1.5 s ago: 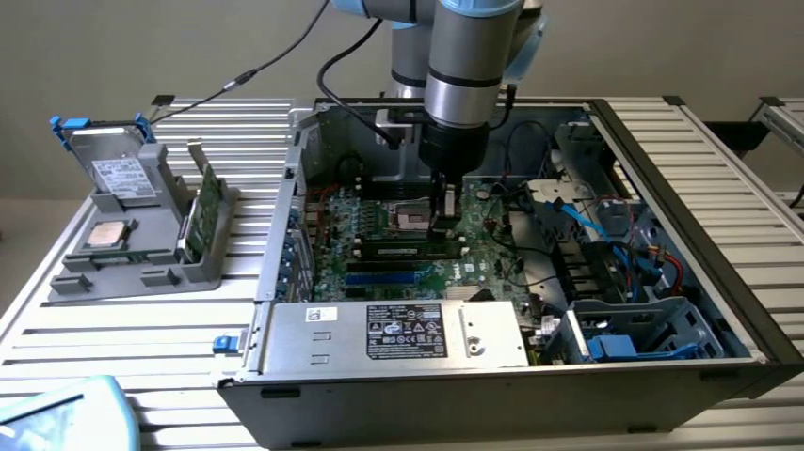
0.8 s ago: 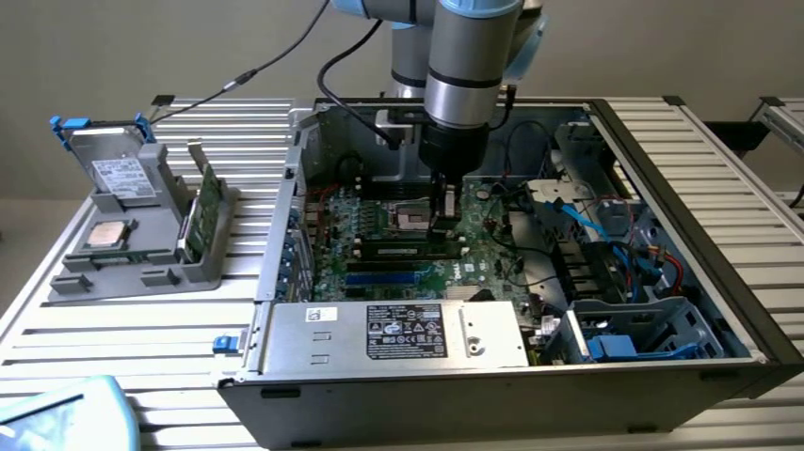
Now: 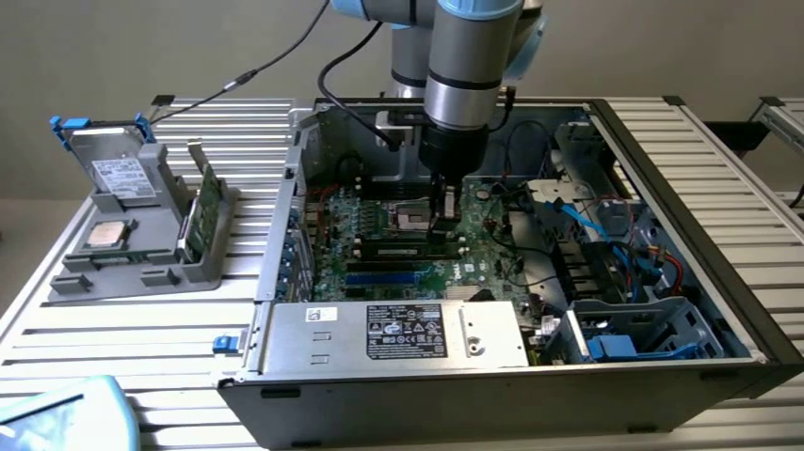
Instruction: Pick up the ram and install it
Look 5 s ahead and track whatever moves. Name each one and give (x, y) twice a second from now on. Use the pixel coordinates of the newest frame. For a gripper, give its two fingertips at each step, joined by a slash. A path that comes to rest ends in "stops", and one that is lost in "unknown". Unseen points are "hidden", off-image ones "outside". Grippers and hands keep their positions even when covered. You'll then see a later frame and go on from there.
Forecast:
gripper: (434, 241)/(435, 242) (433, 238)/(433, 238) (423, 238)/(423, 238) (412, 238)/(412, 239) (405, 239)/(405, 239) (405, 243)/(405, 243) (405, 243)/(405, 243) (407, 235)/(407, 235) (413, 231)/(413, 231) stops

